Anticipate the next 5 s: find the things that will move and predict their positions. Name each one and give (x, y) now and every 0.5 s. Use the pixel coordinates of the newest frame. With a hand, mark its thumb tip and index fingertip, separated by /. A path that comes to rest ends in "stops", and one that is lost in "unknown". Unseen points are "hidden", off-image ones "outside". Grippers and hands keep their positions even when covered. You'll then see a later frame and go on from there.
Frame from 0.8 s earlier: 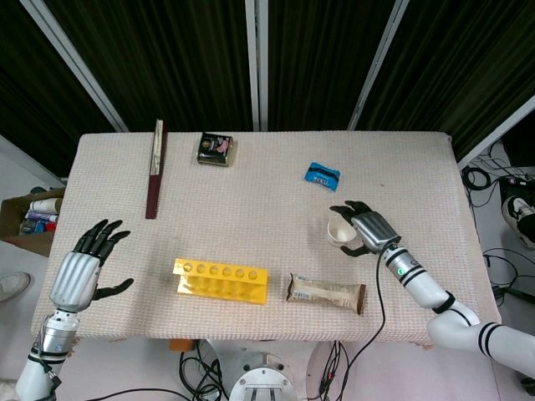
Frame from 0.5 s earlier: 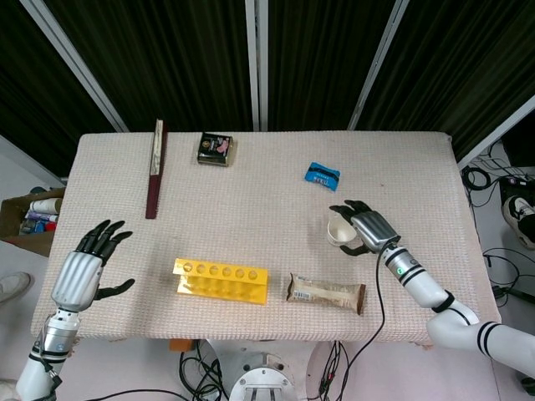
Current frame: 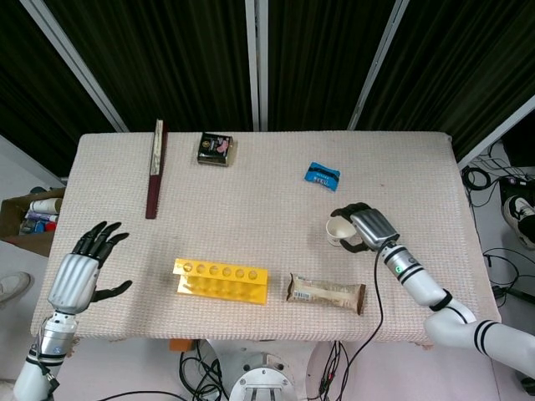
white paper cup: (340, 231) (316, 222) (316, 220) (328, 220) (331, 220) (329, 220) (316, 220) (303, 220) (298, 230) stops
left robot hand: (131, 282)/(129, 234) (128, 284)/(125, 236) (129, 285)/(126, 237) (129, 286)/(126, 239) (123, 288)/(118, 241) (115, 291)/(109, 243) (114, 291)/(107, 243) (117, 290)/(111, 243) (119, 290)/(113, 242) (107, 287)/(101, 240) (74, 297)/(65, 249)
right robot hand: (341, 241)/(331, 215) (320, 228)/(314, 202) (321, 228)/(318, 200) (344, 240)/(334, 199) (337, 236)/(323, 203) (326, 231)/(311, 208) (311, 231)/(303, 207) (298, 229)/(296, 203) (291, 237)/(286, 205) (324, 236)/(322, 192) (449, 267)/(464, 218)

